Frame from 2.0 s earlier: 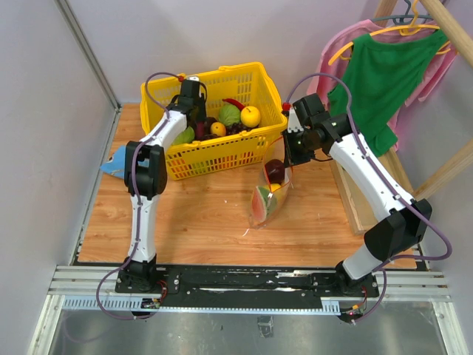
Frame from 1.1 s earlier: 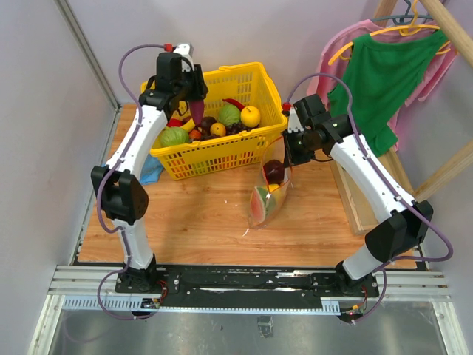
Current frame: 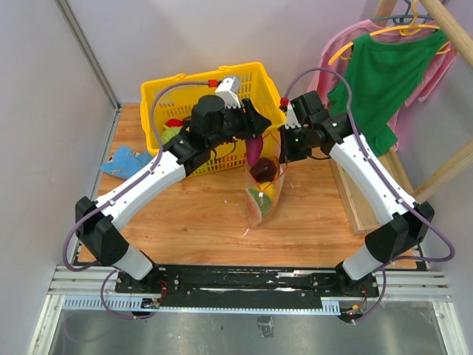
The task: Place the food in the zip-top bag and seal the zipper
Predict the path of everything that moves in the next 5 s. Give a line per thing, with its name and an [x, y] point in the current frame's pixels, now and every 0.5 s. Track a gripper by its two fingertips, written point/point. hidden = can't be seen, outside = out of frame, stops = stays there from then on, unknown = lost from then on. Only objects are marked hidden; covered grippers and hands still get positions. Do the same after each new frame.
purple sweet potato: [253, 149] [264, 165] [270, 183] [270, 183] [269, 182] [265, 180] [259, 180] [248, 185] [240, 189] stops
clear zip-top bag with orange zipper: [265, 181] [265, 183] [266, 184] [265, 184] [263, 184] [258, 184] [251, 186] [240, 193] [231, 198] stops
watermelon slice: [258, 206] [260, 204] [260, 205] [260, 205] [259, 206] [259, 208] [255, 210] [246, 216] [240, 220] [242, 222] [244, 223]
yellow pear-shaped fruit: [268, 192] [269, 191] [266, 192] [266, 192] [262, 192] [252, 195] [242, 199] [232, 207] [225, 213] [226, 215] [229, 217]
dark red apple: [264, 170] [265, 172] [263, 171] [263, 171] [260, 171] [250, 173] [240, 176] [229, 182] [220, 186] [221, 188] [221, 190]
robot's left gripper: [260, 121]/[270, 121] [268, 135]/[278, 136] [265, 139]/[282, 141] [250, 129]/[272, 132] [254, 143]/[265, 146] [252, 153]/[252, 153] [237, 171]/[237, 171] [217, 175]/[217, 175] [213, 171]/[213, 171] [212, 172]/[212, 172] [213, 176]/[213, 176]
robot's right gripper: [280, 162]/[280, 162] [280, 161]/[281, 161] [280, 163]/[281, 162] [280, 163]/[281, 163] [278, 163]/[279, 163] [274, 160]/[275, 160] [252, 152]/[253, 151] [250, 173]/[262, 161] [266, 210]/[276, 190] [254, 220]/[261, 202] [252, 207]/[253, 204]

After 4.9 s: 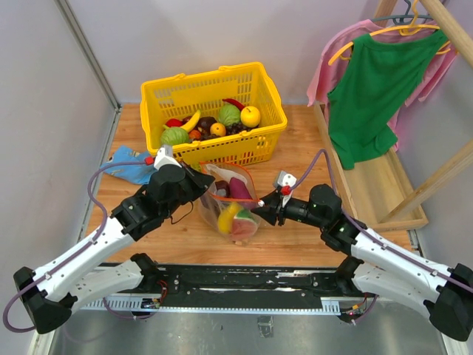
clear zip-top bag with orange zipper: [231, 202] [238, 201] [246, 200] [250, 201] [251, 204] [253, 206] [253, 204] [251, 206] [247, 205] stops
watermelon slice: [243, 224] [251, 219] [260, 214] [263, 213] [264, 215] [266, 215] [272, 210] [267, 211] stops
yellow pear-shaped fruit: [228, 217] [238, 217] [247, 213] [250, 213] [251, 215] [252, 216] [260, 213] [255, 216] stops
dark red apple: [221, 190] [225, 193] [228, 194] [231, 196] [233, 200] [235, 202] [239, 205] [232, 208] [229, 209] stops
robot's left gripper: [213, 176]/[213, 176] [207, 174]/[211, 172] [215, 153]/[230, 160] [247, 158]/[257, 184] [262, 169]/[263, 195] [267, 179]/[266, 187] [264, 185]/[264, 185] [260, 184]/[260, 184] [258, 182]/[258, 182] [256, 173]/[260, 185] [261, 174]/[263, 186]
robot's right gripper: [251, 209]/[254, 202] [257, 200]/[257, 199] [262, 193]/[263, 192] [265, 190]/[265, 189] [265, 192]/[266, 191] [267, 192]/[267, 191] [270, 186]/[270, 185] [262, 191]/[263, 183] [259, 183]/[259, 183] [257, 185]/[257, 184] [257, 187]/[257, 186]

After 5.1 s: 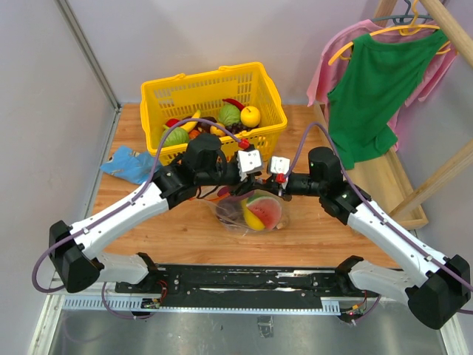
purple sweet potato: [237, 195] [238, 195] [241, 193] [236, 194] [230, 197] [230, 197] [230, 196] [227, 198] [228, 199] [230, 199] [234, 199]
clear zip-top bag with orange zipper: [247, 207] [248, 207] [253, 208] [248, 207] [240, 205] [241, 206] [243, 204] [236, 205] [236, 207] [238, 206] [241, 203]
robot's left gripper: [262, 176]/[264, 187] [261, 183]/[261, 184] [255, 181]/[255, 181] [254, 180]/[254, 181] [255, 181]/[255, 182] [255, 182]/[255, 182] [252, 179]/[252, 179] [248, 181]/[248, 182] [251, 183]/[251, 184] [250, 181]/[250, 182] [243, 186]/[243, 186]
robot's right gripper: [257, 187]/[257, 186] [258, 186]/[258, 185] [259, 184]/[259, 183] [259, 183]/[260, 179] [257, 181]/[258, 176] [256, 181]/[256, 180] [260, 175]/[261, 174] [258, 182]/[259, 173] [254, 181]/[254, 177] [259, 175]/[259, 174] [271, 167]/[271, 166]

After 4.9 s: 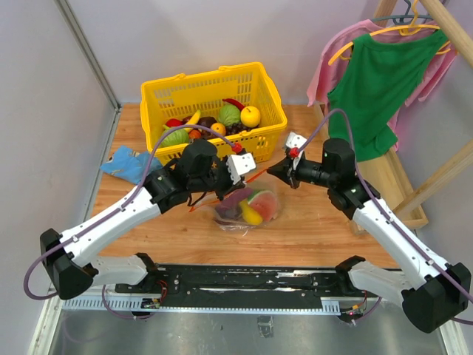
purple sweet potato: [234, 199] [229, 203] [231, 203] [231, 203] [233, 200] [245, 191] [261, 183] [271, 178] [268, 178] [265, 178] [262, 177]
clear zip-top bag with orange zipper: [241, 203] [238, 205] [239, 205] [239, 206] [241, 205] [246, 198] [262, 193] [271, 189] stops
watermelon slice: [262, 204] [257, 206] [258, 207] [259, 207] [262, 206] [267, 199] [281, 193] [291, 188] [293, 188] [293, 185] [291, 184]
yellow pear-shaped fruit: [250, 213] [246, 215] [247, 215] [248, 215] [250, 215] [254, 207] [271, 201] [280, 196] stops
dark red apple: [228, 212] [222, 215] [224, 215] [225, 214] [228, 213] [234, 207] [251, 200] [261, 195] stops
robot's left gripper: [245, 185]/[245, 185] [235, 191]/[235, 191] [239, 190]/[240, 190] [241, 190]/[241, 191] [242, 187]/[243, 187] [241, 185]/[241, 185] [239, 186]/[239, 186] [235, 189]/[235, 189] [233, 188]/[233, 188] [231, 196]/[232, 197] [210, 175]/[227, 182]
robot's right gripper: [268, 169]/[269, 168] [280, 162]/[283, 159] [260, 186]/[261, 167] [252, 186]/[252, 181] [257, 178]/[258, 177] [274, 168]/[274, 167] [292, 158]/[293, 157] [303, 154]/[304, 153] [299, 157]/[300, 157] [291, 157]/[308, 150] [315, 155]/[345, 147]

